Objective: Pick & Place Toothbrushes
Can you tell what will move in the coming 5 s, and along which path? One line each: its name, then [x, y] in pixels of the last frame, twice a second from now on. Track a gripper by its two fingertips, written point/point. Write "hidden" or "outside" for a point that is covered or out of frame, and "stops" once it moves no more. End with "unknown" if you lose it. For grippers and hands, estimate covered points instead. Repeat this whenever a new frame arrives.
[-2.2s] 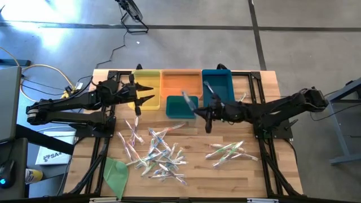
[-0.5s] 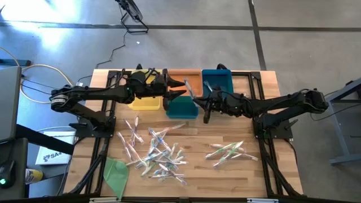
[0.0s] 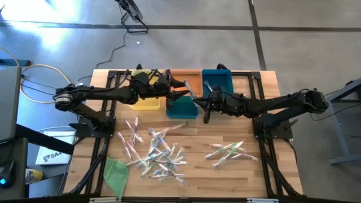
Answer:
wrapped blue toothbrush: [191, 93] [191, 93] [191, 94] [191, 95] [191, 95] [191, 95] [183, 86] [158, 77] [146, 81] [145, 85] [145, 89]
robot's left gripper: [189, 85]/[190, 91] [189, 85]/[190, 91] [192, 87]/[192, 93] [192, 89]/[192, 92] [192, 90]/[192, 91] [192, 90]/[192, 91] [185, 77]/[185, 78] [160, 70]/[161, 71] [148, 76]/[149, 77] [151, 83]/[151, 83] [150, 87]/[150, 87]
robot's right gripper: [193, 100]/[193, 100] [193, 100]/[193, 99] [193, 100]/[193, 100] [193, 100]/[193, 100] [193, 101]/[193, 101] [192, 103]/[193, 99] [202, 100]/[204, 94] [205, 100]/[206, 95] stops

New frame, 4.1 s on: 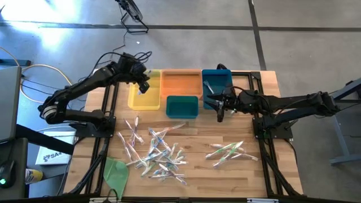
wrapped blue toothbrush: [144, 82] [145, 86] [145, 90] [145, 93] stops
robot's left gripper: [149, 78]/[149, 78] [150, 84]/[151, 84] [150, 87]/[150, 88] [148, 87]/[149, 88] [147, 84]/[149, 87] [147, 85]/[150, 88] [152, 80]/[154, 84] [156, 78]/[158, 83] [166, 84]/[167, 90] [167, 90]/[168, 97] [170, 97]/[171, 103]
robot's right gripper: [205, 101]/[206, 97] [204, 102]/[206, 97] [204, 102]/[206, 97] [204, 102]/[206, 97] [204, 102]/[206, 97] [204, 101]/[206, 97] [204, 101]/[206, 97] [204, 101]/[206, 97] [204, 101]/[206, 97] [202, 101]/[204, 97] [199, 110]/[200, 105]

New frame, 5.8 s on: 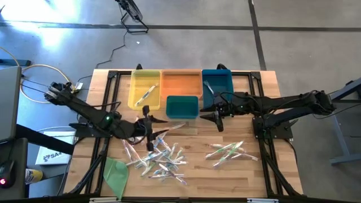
wrapped orange toothbrush: [170, 129] [170, 129] [170, 129] [170, 129] [170, 129] [170, 129] [170, 129] [172, 126] [175, 123] [178, 116] [181, 104]
robot's left gripper: [169, 122]/[169, 129] [163, 119]/[164, 125] [164, 117]/[165, 123] [167, 126]/[167, 131] [164, 128]/[165, 133] [161, 128]/[162, 133] [161, 130]/[162, 135] [162, 132]/[162, 133] [165, 129]/[166, 129] [166, 113]/[166, 114] [169, 109]/[169, 109]

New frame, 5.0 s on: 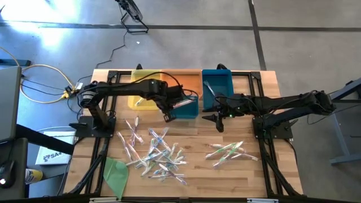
wrapped orange toothbrush: [181, 104] [180, 110] [180, 109] [179, 112] [180, 111] [180, 111] hidden hidden hidden [180, 111] [180, 111]
robot's left gripper: [169, 109]/[169, 109] [172, 113]/[172, 114] [173, 113]/[173, 113] [172, 111]/[174, 114] [172, 111]/[174, 115] [178, 112]/[179, 116] [189, 105]/[190, 110] [191, 113]/[191, 116] [187, 116]/[187, 116] [199, 124]/[199, 124] [196, 123]/[196, 123]
robot's right gripper: [202, 117]/[202, 112] [202, 117]/[203, 112] [203, 118]/[203, 112] [203, 118]/[203, 112] [203, 118]/[203, 112] [203, 118]/[203, 112] [204, 119]/[204, 114] [207, 125]/[207, 120] stops

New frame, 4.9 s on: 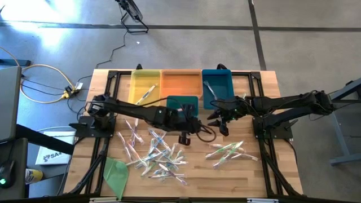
robot's left gripper: [197, 123]/[197, 123] [193, 117]/[193, 117] [190, 111]/[190, 111] [186, 108]/[186, 108] [187, 110]/[187, 110] [184, 111]/[184, 111] [174, 110]/[174, 110] [173, 114]/[173, 114] [172, 115]/[172, 115] [170, 112]/[170, 112] [163, 109]/[163, 109]
robot's right gripper: [207, 125]/[207, 120] [207, 122]/[207, 117] [206, 115]/[207, 110] [207, 116]/[208, 112] [207, 116]/[208, 112] [207, 116]/[208, 111] [207, 117]/[208, 112] [208, 123]/[208, 119] [217, 139]/[216, 133] [218, 139]/[218, 134] [216, 146]/[216, 141]

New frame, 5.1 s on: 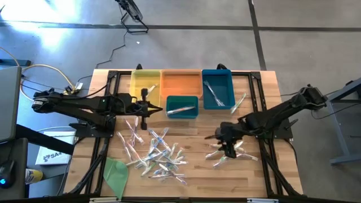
wrapped green toothbrush: [221, 151] [221, 151] [221, 151] [221, 151] [219, 148] [214, 139] [206, 123] [198, 109] [196, 98] [195, 89] [194, 85]
robot's left gripper: [163, 109]/[163, 109] [163, 109]/[163, 109] [163, 109]/[163, 109] [163, 109]/[163, 109] [163, 109]/[163, 109] [163, 109]/[163, 109] [161, 100]/[161, 100] [161, 92]/[161, 92] [162, 84]/[162, 84] [171, 78]/[171, 78] [177, 78]/[177, 79]
robot's right gripper: [219, 151]/[218, 146] [228, 151]/[227, 146] [226, 151]/[226, 145] [225, 149]/[225, 147] [225, 149]/[225, 149] [219, 141]/[219, 141] [212, 125]/[212, 125] [202, 111]/[203, 111] [200, 99]/[200, 99] [198, 92]/[198, 92] [199, 87]/[199, 87]

